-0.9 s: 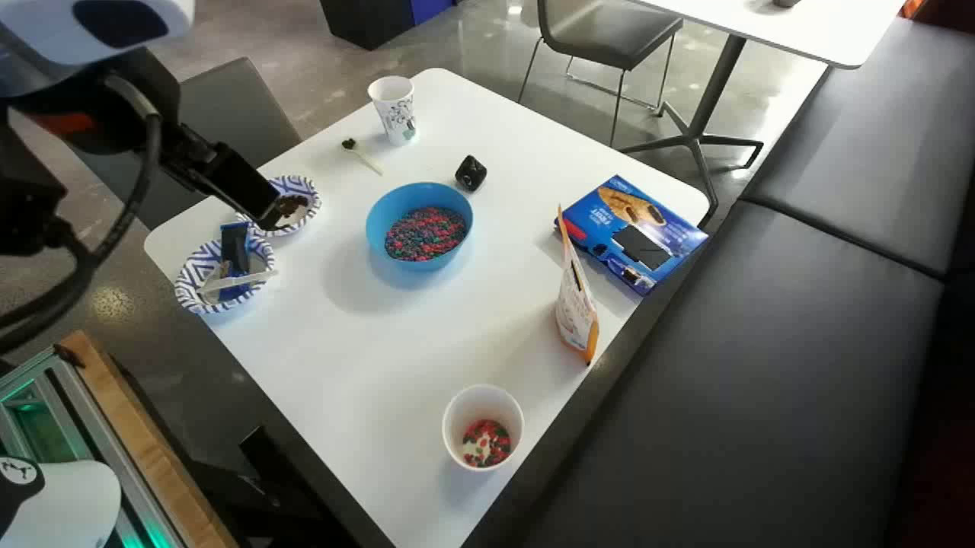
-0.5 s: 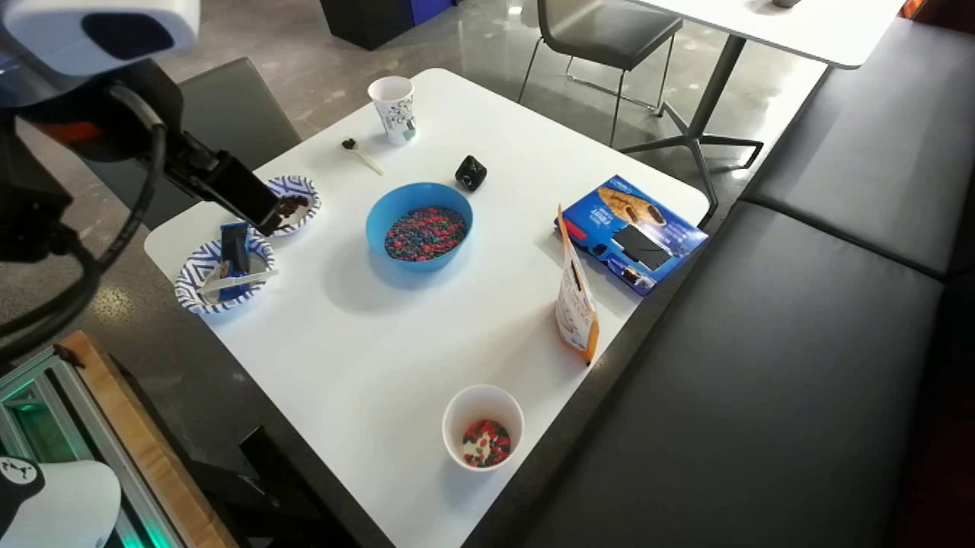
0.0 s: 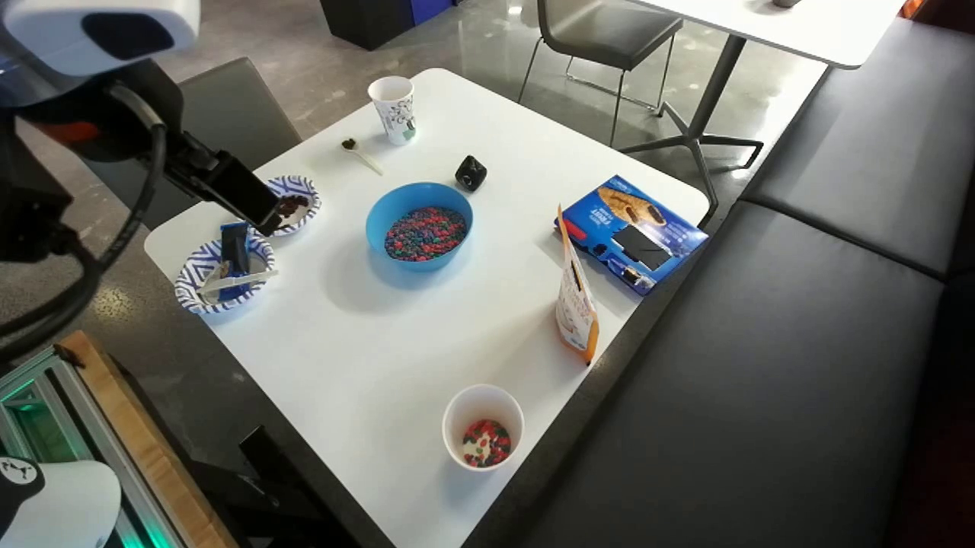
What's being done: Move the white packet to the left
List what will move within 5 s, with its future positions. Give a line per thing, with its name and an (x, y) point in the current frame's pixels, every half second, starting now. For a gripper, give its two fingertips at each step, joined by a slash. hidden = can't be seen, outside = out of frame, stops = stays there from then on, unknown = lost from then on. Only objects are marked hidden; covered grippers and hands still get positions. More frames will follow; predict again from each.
white and orange snack packet: (576, 295) (576, 295) (576, 295) (576, 295) (576, 295) (576, 295) (573, 295) (552, 288) (499, 244) (445, 200) (408, 161)
gripper: (274, 228)/(204, 194) (280, 217)/(208, 187) (364, 151)/(285, 156) (501, 152)/(425, 169) (575, 190)/(499, 202) (602, 215)/(532, 226) (586, 240)/(559, 245) (560, 239)/(558, 239) (510, 179)/(508, 179) (429, 111)/(427, 112) (415, 100)/(413, 100)

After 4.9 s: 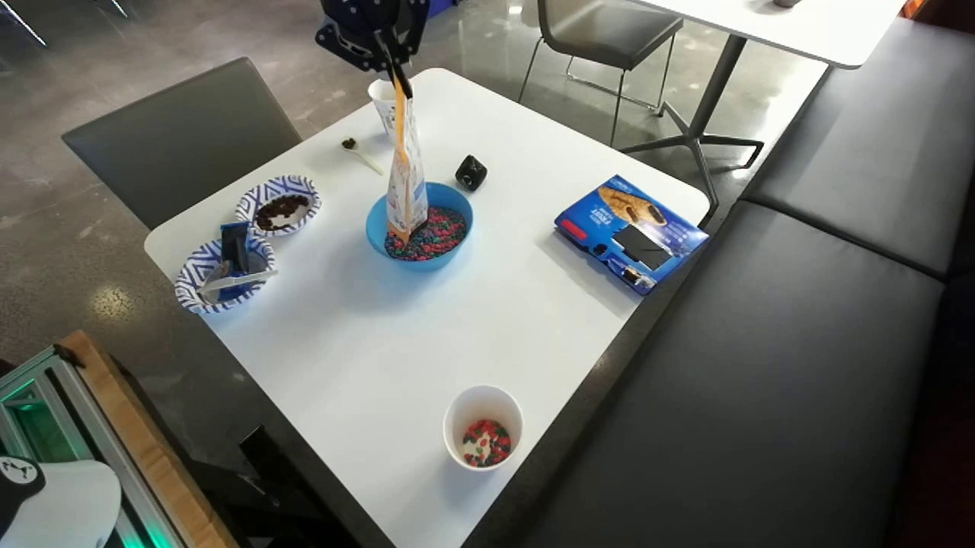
white and orange snack packet: (405, 167) (417, 142) (429, 116) (443, 89) (457, 75) (464, 82) (466, 96) (466, 104) (458, 111) stops
gripper: (411, 97)/(409, 98) (416, 95)/(414, 96) (416, 58)/(414, 59) (424, 34)/(423, 35) (435, 27)/(434, 28) (442, 44)/(441, 45) (442, 60)/(441, 61) (444, 65)/(443, 66) (445, 45)/(435, 65) (431, 5)/(392, 27) (409, 3)/(345, 13)

